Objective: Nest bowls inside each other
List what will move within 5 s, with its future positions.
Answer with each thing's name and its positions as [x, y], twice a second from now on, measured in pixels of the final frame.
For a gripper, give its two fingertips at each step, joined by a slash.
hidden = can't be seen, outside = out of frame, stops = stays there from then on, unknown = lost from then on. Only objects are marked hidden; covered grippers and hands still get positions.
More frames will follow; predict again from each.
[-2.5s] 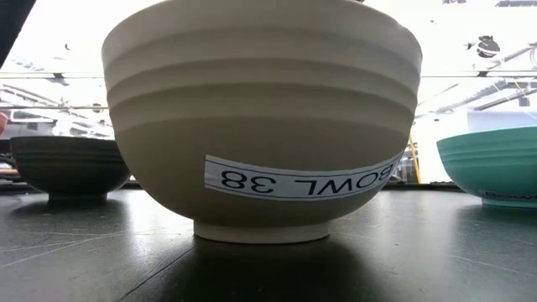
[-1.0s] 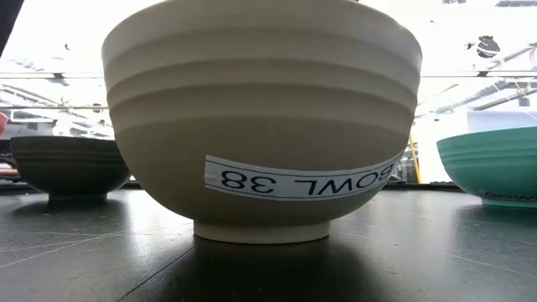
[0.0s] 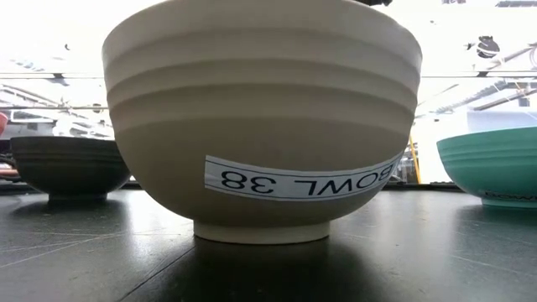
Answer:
right gripper: outside outside outside [440, 43]/[445, 43] [449, 80]/[454, 79] [483, 84]/[492, 81] [500, 110]/[519, 93] [503, 121]/[522, 107] [511, 132]/[530, 115] [511, 142]/[530, 127] [500, 151]/[518, 145]

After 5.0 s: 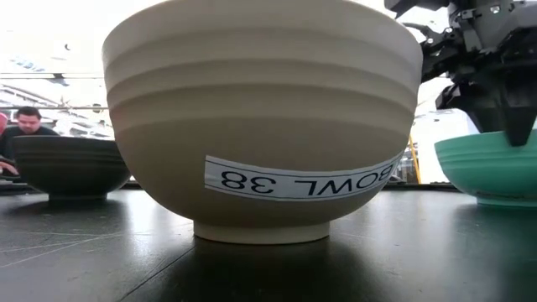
green bowl: [507, 166] [471, 167] [461, 159] [426, 120] [399, 83] [382, 69] hidden hidden hidden hidden hidden
right gripper: [500, 151]/[518, 145] [488, 151]/[494, 151] [476, 141]/[481, 142] [442, 100]/[446, 101] [416, 63]/[421, 64] [401, 50]/[406, 51] outside outside outside outside outside

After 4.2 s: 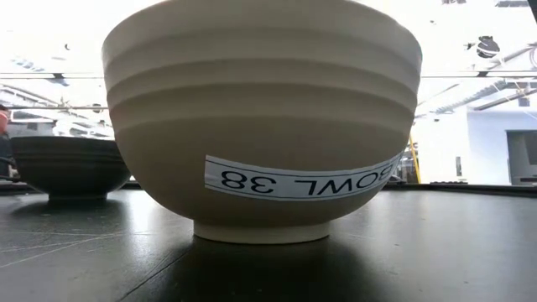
left gripper: outside outside outside outside outside outside outside [102, 16]/[105, 14] [96, 43]/[99, 41] [77, 77]/[86, 84] [66, 85]/[84, 104]

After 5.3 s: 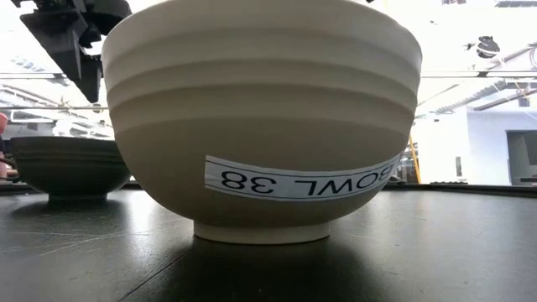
black bowl: [74, 166] [74, 166] [74, 166] [74, 166] [74, 166] [83, 165] [124, 154] hidden hidden hidden hidden
left gripper: [76, 81]/[93, 102] [87, 106]/[99, 120] [97, 131]/[106, 138] [103, 142]/[110, 146] [99, 149]/[108, 153] [111, 159]/[115, 159] [126, 141]/[130, 141] outside outside outside outside

